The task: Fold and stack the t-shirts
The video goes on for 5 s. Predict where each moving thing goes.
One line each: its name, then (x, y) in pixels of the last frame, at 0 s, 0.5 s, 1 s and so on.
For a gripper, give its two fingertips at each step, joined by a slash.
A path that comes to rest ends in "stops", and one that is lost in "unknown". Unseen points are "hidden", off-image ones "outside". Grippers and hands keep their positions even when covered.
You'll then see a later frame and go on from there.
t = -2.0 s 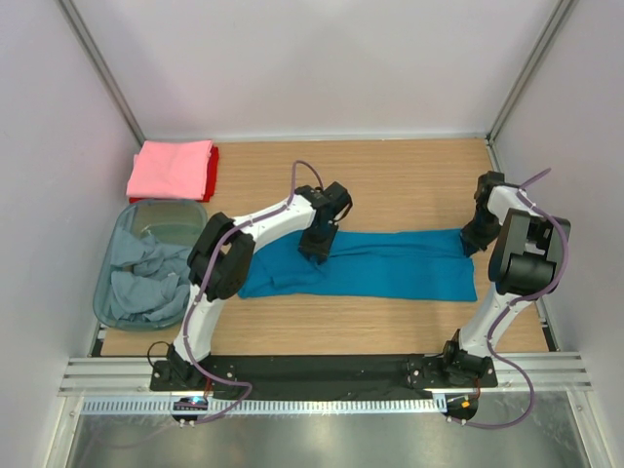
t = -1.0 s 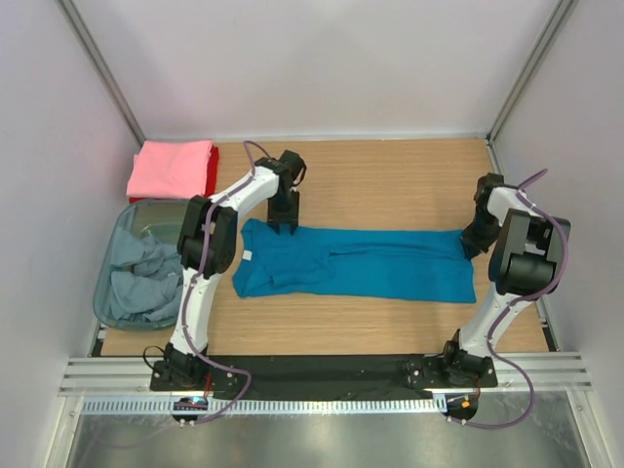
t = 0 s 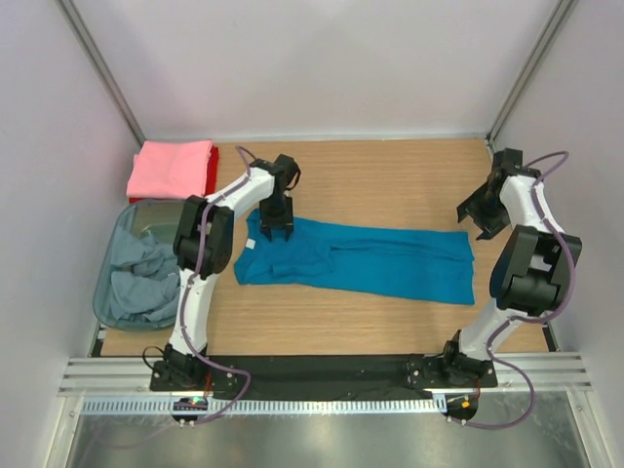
teal t-shirt: (353, 258) (374, 226) (371, 225) (371, 225) (371, 223) (368, 224) (362, 234) (357, 243) (357, 241) (350, 234) (347, 231)
robot's left gripper: (273, 240)/(286, 239) (309, 171)/(322, 165) (296, 154)/(311, 147) (296, 195)/(301, 193) (303, 170)/(309, 166) (299, 148)/(312, 141) (279, 168)/(293, 161) (281, 194)/(295, 188) (290, 170)/(298, 165) (292, 158)/(301, 150) (282, 148)/(295, 138)
robot's right gripper: (461, 222)/(478, 238) (447, 214)/(464, 236) (384, 243)/(405, 248) (387, 237)/(406, 241) (390, 239)/(410, 245) (389, 262)/(408, 265) (364, 278)/(382, 282) (341, 277)/(361, 281) (362, 249)/(382, 253) (372, 244)/(393, 248) (378, 253)/(393, 257)

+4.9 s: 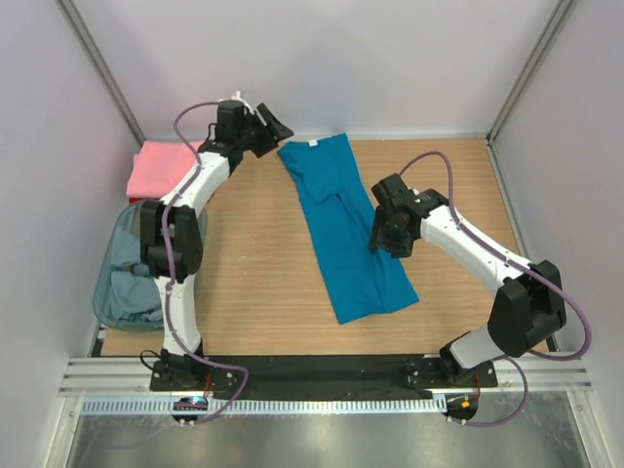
robot's left gripper: (280, 145)/(293, 134) (334, 194)/(345, 188) (348, 200)/(358, 194) (348, 207)/(357, 201) (348, 207)/(355, 203) (351, 207)/(351, 207) (345, 206)/(345, 206) (342, 206)/(342, 206) (340, 206)/(345, 203) (332, 211)/(341, 206) (311, 295)/(324, 290)
robot's right gripper: (375, 251)/(392, 255) (390, 266)/(396, 266) (383, 276)/(390, 276) (374, 282)/(380, 282) (378, 283)/(383, 283) (378, 284)/(382, 284) (377, 281)/(377, 281) (378, 290)/(378, 290) (377, 287)/(383, 287) (383, 267)/(390, 268) (388, 251)/(395, 253)

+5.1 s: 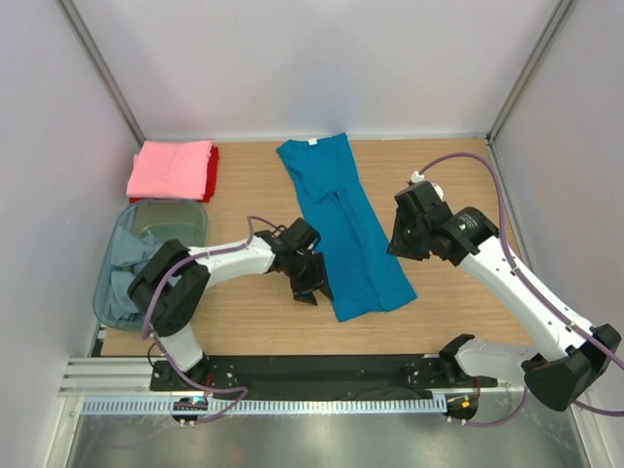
teal t-shirt: (346, 230) (346, 230) (337, 234) (328, 248) (328, 248) (328, 248) (328, 248) (328, 245) (323, 228) (321, 213) (322, 208)
robot's left gripper: (319, 303)/(332, 298) (335, 318)/(341, 316) (315, 326)/(315, 326) (281, 343)/(295, 338) (287, 345)/(301, 338) (295, 341)/(295, 341) (295, 341)/(295, 341) (296, 333)/(296, 333) (288, 292)/(288, 292) (295, 222)/(295, 222) (291, 208)/(291, 208)
robot's right gripper: (390, 250)/(397, 251) (404, 257)/(411, 258) (397, 272)/(404, 273) (379, 320)/(393, 324) (372, 328)/(385, 333) (376, 332)/(381, 334) (380, 332)/(380, 332) (379, 324)/(379, 324) (366, 289)/(366, 289) (357, 232)/(357, 232) (366, 210)/(366, 210)

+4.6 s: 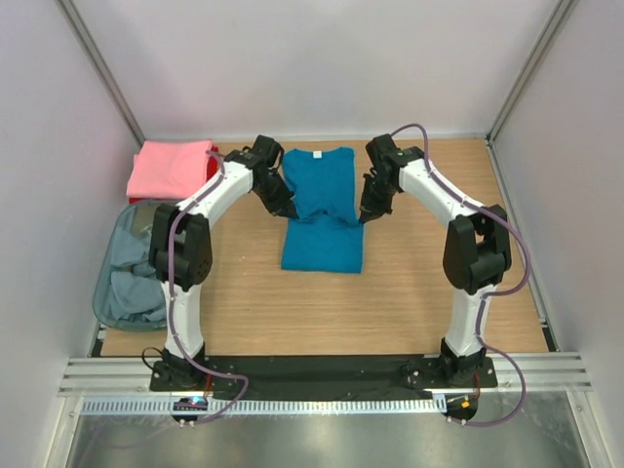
teal t-shirt: (321, 211) (322, 207) (323, 204) (323, 204) (323, 204) (323, 204) (322, 216) (326, 230) stops
robot's left gripper: (297, 217)/(297, 217) (286, 204)/(286, 204) (291, 200)/(291, 200) (278, 196)/(283, 191) (281, 243)/(291, 236) (285, 253)/(291, 249) (287, 268)/(287, 268) (275, 290)/(284, 285) (285, 292)/(294, 284) (293, 290)/(293, 290) (291, 282)/(291, 282)
robot's right gripper: (362, 221)/(362, 221) (364, 206)/(364, 206) (362, 195)/(362, 195) (360, 192)/(370, 197) (363, 218)/(377, 224) (358, 241)/(370, 246) (362, 263)/(362, 263) (363, 284)/(374, 289) (364, 289)/(376, 294) (369, 292)/(369, 292) (369, 292)/(369, 292)

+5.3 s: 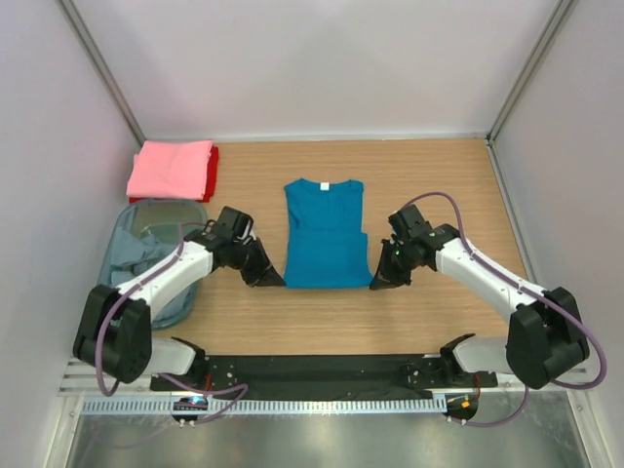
teal t-shirt: (326, 235) (326, 224) (325, 213) (326, 202) (332, 190) (336, 187) (337, 187) (337, 187) (338, 187) (319, 212) (316, 216)
robot's left gripper: (283, 282)/(283, 282) (281, 240)/(281, 240) (288, 187)/(288, 187) (282, 168)/(282, 168) (300, 145)/(300, 145) (301, 153)/(304, 145) (293, 155)/(300, 148) (288, 181)/(297, 175) (298, 186)/(300, 185) (285, 233)/(289, 230) (276, 208)/(284, 203)
robot's right gripper: (372, 287)/(372, 287) (370, 239)/(370, 239) (368, 195)/(368, 195) (353, 177)/(353, 177) (366, 175)/(366, 175) (379, 189)/(385, 194) (365, 171)/(372, 177) (357, 192)/(368, 201) (359, 195)/(371, 204) (367, 222)/(380, 230) (354, 207)/(366, 214)

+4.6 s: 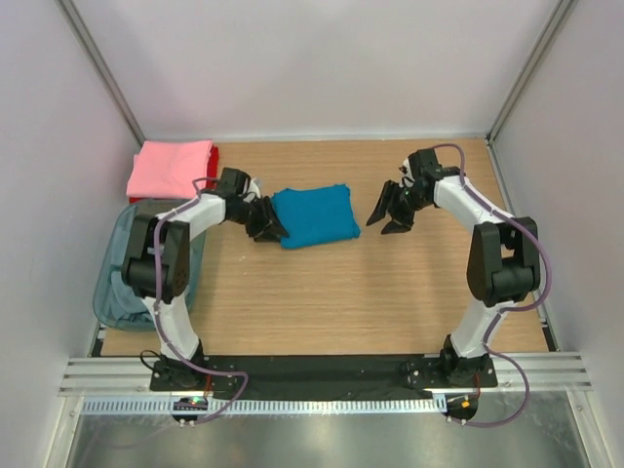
robot's left gripper: (281, 239)/(288, 234) (278, 207)/(284, 202) (297, 218)/(304, 214) (290, 218)/(299, 214) (296, 251)/(304, 248) (288, 235)/(298, 231) (295, 231)/(304, 226) stops
robot's right gripper: (368, 224)/(381, 232) (353, 208)/(363, 213) (330, 215)/(331, 215) (343, 222)/(343, 222) (329, 231)/(330, 232) (339, 228)/(343, 231) (353, 235)/(357, 237) (354, 239)/(358, 240) (351, 236)/(355, 238) (359, 237)/(359, 237) (361, 237)/(361, 237)

